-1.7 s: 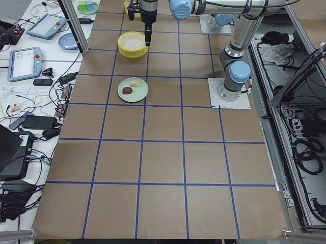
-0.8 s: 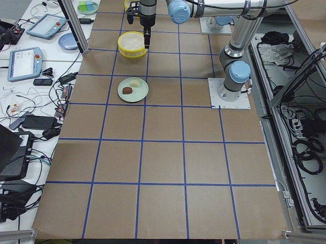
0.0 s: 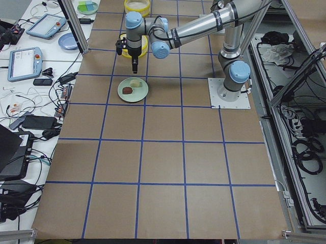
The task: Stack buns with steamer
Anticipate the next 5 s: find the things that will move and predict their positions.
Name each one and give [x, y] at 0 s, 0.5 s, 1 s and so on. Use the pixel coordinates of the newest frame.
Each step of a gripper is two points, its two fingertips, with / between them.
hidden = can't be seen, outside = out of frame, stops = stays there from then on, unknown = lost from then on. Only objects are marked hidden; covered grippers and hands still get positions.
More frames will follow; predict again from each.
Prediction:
pale yellow bun: [135, 83] [135, 83] [135, 83] [135, 83] [135, 83] [132, 74] [128, 56] [129, 48] [132, 46] stops
robot's left gripper: [136, 73]/[136, 63] [134, 83]/[134, 72] [136, 88]/[136, 78] [137, 88]/[136, 79] [136, 87]/[136, 79] [132, 81]/[132, 80] [126, 60]/[126, 59] [128, 44]/[128, 44] [133, 45]/[132, 43] [135, 49]/[133, 41] [136, 49]/[132, 39]
robot's right gripper: outside outside outside outside outside outside outside outside [142, 1]/outside [139, 2]/outside [140, 3]/[140, 2]

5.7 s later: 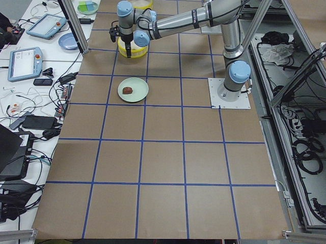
brown bun: [127, 90] [127, 90] [127, 90] [127, 89] [124, 80] [121, 71] [123, 62] [126, 54] [129, 47] [132, 42] [133, 38]
yellow steamer tier: [139, 3] [137, 10] [134, 18] [132, 25] [133, 32] [133, 38] stops
robot's left gripper: [129, 58]/[128, 48] [128, 78]/[128, 68] [128, 94]/[130, 83] [128, 96]/[128, 88] [123, 89]/[123, 87] [120, 74]/[120, 72] [123, 63]/[123, 62] [127, 54]/[126, 53] [130, 48]/[129, 47] [133, 44]/[132, 43] [133, 38]/[132, 37]
robot's right gripper: outside outside [137, 4]/[137, 3] [138, 19]/[138, 19] [137, 26]/[137, 25] [137, 28]/[137, 28] [137, 29]/[138, 29] [138, 30]/[139, 29] [139, 31]/[140, 30] [137, 28]/[140, 23] [145, 3]/outside

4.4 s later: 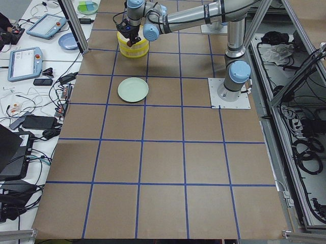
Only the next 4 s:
robot's left gripper: [132, 44]/[131, 43] [133, 40]/[132, 39] [135, 36]/[133, 34] [137, 40]/[131, 30] [135, 39]/[129, 28] [129, 45]/[128, 33] [136, 49]/[136, 39] [144, 47]/[144, 37] [147, 48]/[147, 38]
robot's right gripper: [138, 29]/[140, 26] [141, 9]/[144, 3] outside outside outside outside stops

